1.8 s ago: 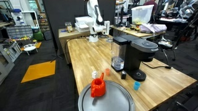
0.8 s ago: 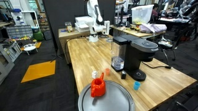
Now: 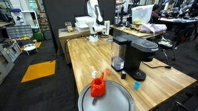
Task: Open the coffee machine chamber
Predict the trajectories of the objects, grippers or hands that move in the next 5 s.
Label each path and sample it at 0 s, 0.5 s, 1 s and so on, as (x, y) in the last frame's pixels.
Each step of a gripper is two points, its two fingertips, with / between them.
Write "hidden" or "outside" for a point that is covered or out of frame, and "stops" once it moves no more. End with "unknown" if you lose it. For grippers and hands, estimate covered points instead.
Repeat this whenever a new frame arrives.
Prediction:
black robot gripper: outside outside outside outside (189, 36)/(197, 39) (187, 37)/(197, 41) (186, 38)/(196, 42) (181, 48)/(192, 53) (179, 53)/(191, 57) (179, 51)/(190, 55) (177, 44)/(185, 49)

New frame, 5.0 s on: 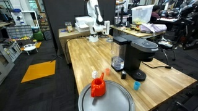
black robot gripper: (177, 44)/(185, 49) (175, 45)/(183, 50) (172, 49)/(181, 55) (169, 54)/(174, 59) (167, 57)/(173, 61) (166, 58)/(172, 63) (165, 58)/(172, 63) (164, 56)/(170, 61) (162, 52)/(168, 56) (161, 50)/(166, 54) (161, 52)/(165, 55)

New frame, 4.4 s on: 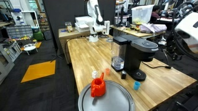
black robot gripper: (161, 50)/(166, 53) (161, 52)/(165, 55) (160, 53)/(165, 57) (160, 55)/(164, 58) (160, 55)/(164, 58) (157, 56)/(161, 58) (157, 61)/(160, 63) (156, 59)/(159, 60) (155, 54)/(158, 56) (154, 53)/(158, 55) (155, 52)/(158, 53)

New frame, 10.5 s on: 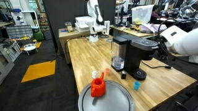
grey and black coffee machine lid with handle: (144, 44) (144, 42) (143, 40) (141, 38) (138, 35) stops
black robot gripper: (154, 48)/(157, 49) (154, 43)/(156, 44) (153, 38)/(155, 39) (151, 33)/(153, 34) (141, 28)/(144, 29) (143, 31)/(146, 33) (147, 31)/(149, 33) outside outside outside outside

